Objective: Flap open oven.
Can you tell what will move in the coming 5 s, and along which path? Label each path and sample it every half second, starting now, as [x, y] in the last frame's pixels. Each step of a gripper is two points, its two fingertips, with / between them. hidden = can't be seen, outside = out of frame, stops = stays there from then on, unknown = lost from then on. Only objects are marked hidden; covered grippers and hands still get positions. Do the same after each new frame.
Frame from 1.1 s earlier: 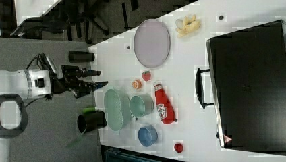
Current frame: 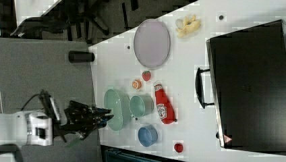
oven door with black handle: [211, 90] [211, 90] [211, 90] [211, 90] [211, 90] [211, 90] [209, 89] [204, 87] [203, 86] stops
black robot gripper: [111, 111]/[114, 116] [137, 104]/[141, 108] [163, 98]/[168, 101] [182, 94]/[188, 96] [193, 94]/[197, 95] [203, 93]/[207, 94] [206, 92]/[209, 92] [197, 90]/[200, 90] [193, 89]/[196, 89] [190, 89]/[192, 89] [186, 89]/[189, 88]

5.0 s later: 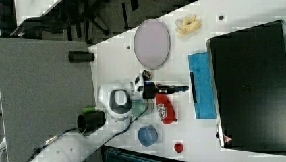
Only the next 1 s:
black robot gripper: [186, 89]/[189, 88] [158, 88]/[160, 90] [136, 87]/[139, 91]

